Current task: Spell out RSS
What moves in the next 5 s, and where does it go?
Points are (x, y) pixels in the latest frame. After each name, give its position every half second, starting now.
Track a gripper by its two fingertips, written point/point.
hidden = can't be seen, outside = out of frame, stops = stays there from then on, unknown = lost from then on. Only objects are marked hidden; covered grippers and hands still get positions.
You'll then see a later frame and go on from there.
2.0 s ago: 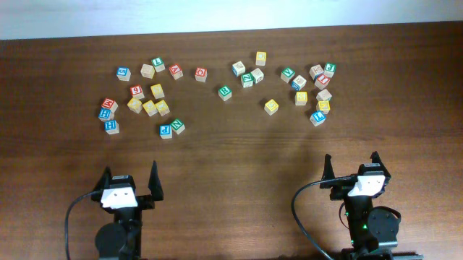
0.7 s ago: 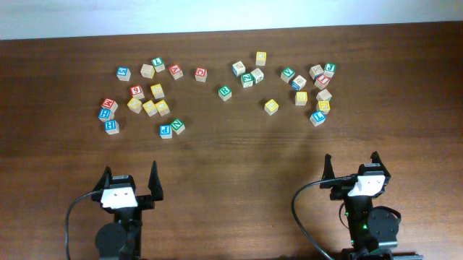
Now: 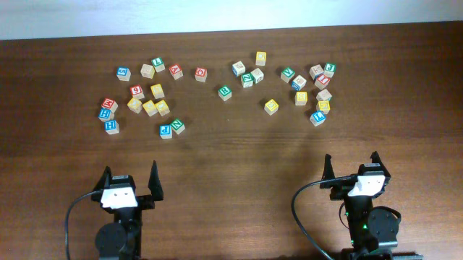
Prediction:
robot's left gripper: (110, 168)/(150, 163) (110, 168)/(150, 163) (110, 168)/(150, 163) (110, 168)/(150, 163) (110, 168)/(150, 163) (161, 161)/(195, 191) (134, 174)/(176, 216) (143, 121)/(180, 156) (142, 103)/(181, 126) (134, 105)/(172, 114) (153, 108)/(187, 118)

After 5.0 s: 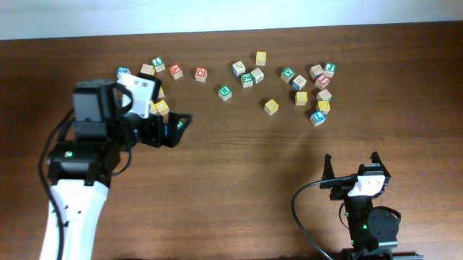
robot's left gripper: (153, 108)/(187, 118) (187, 113)/(221, 122) (185, 79)/(221, 75) (202, 92)/(232, 82) (206, 89)/(236, 78) (210, 95)/(231, 87) (215, 96)/(229, 91) (219, 94)/(224, 92) (216, 97)/(222, 95) (207, 126)/(214, 123) (214, 147)/(222, 146)

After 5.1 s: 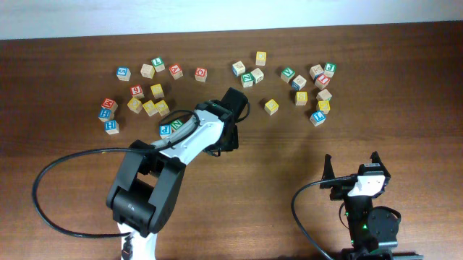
robot's left gripper: (214, 146)/(223, 146) (215, 145)/(221, 145) (210, 144)/(221, 144) (207, 134)/(221, 134) (147, 108)/(166, 102) (129, 92)/(154, 82) (138, 77)/(162, 68) (147, 86)/(166, 78) (149, 92)/(167, 86) (152, 87)/(165, 83) (153, 89)/(164, 87)

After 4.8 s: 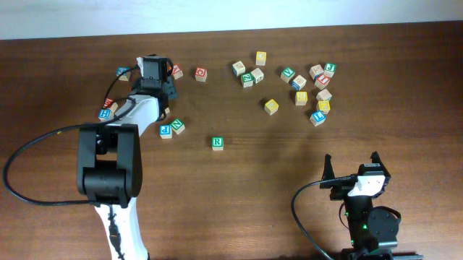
robot's left gripper: (151, 89)/(165, 85) (154, 88)/(162, 87) (155, 89)/(163, 88) (174, 82)/(180, 81) (233, 133)/(240, 133) (236, 141)/(242, 141) (234, 138)/(239, 138) (228, 138)/(234, 138) stops

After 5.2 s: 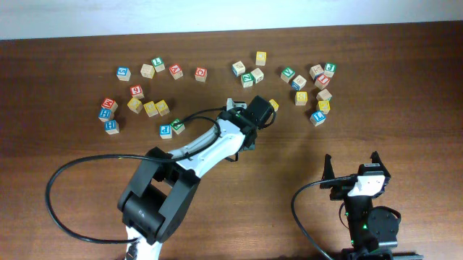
robot's left gripper: (226, 138)/(234, 138) (226, 139)/(234, 139) (228, 133)/(236, 133) (225, 113)/(237, 113) (151, 118)/(184, 109) (118, 131)/(150, 115) stops
robot's right gripper: (328, 156)/(366, 154) (328, 156)/(366, 154) (328, 156)/(366, 154) (328, 156)/(366, 154) (328, 156)/(366, 154) (328, 156)/(366, 154) (335, 155)/(376, 153) (293, 204)/(320, 165) (318, 143)/(362, 108) (292, 67)/(322, 61) (291, 87)/(317, 87)

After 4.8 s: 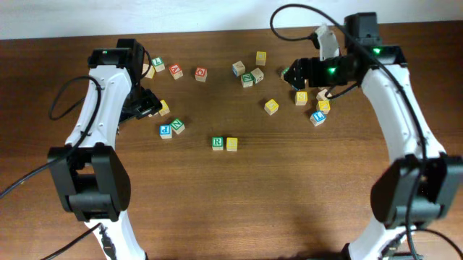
yellow S block: (301, 98) (301, 98) (301, 98) (301, 98) (301, 98) (301, 98) hidden hidden (304, 93) (291, 107) (256, 134)
robot's right gripper: (286, 78)/(311, 77) (289, 90)/(317, 90) (288, 91)/(314, 91) (290, 93)/(314, 92) (287, 93)/(310, 91) (288, 95)/(308, 94) (293, 100)/(304, 99) (296, 102)/(303, 101) (299, 94)/(307, 94) (279, 113)/(287, 114) (245, 140)/(252, 140)

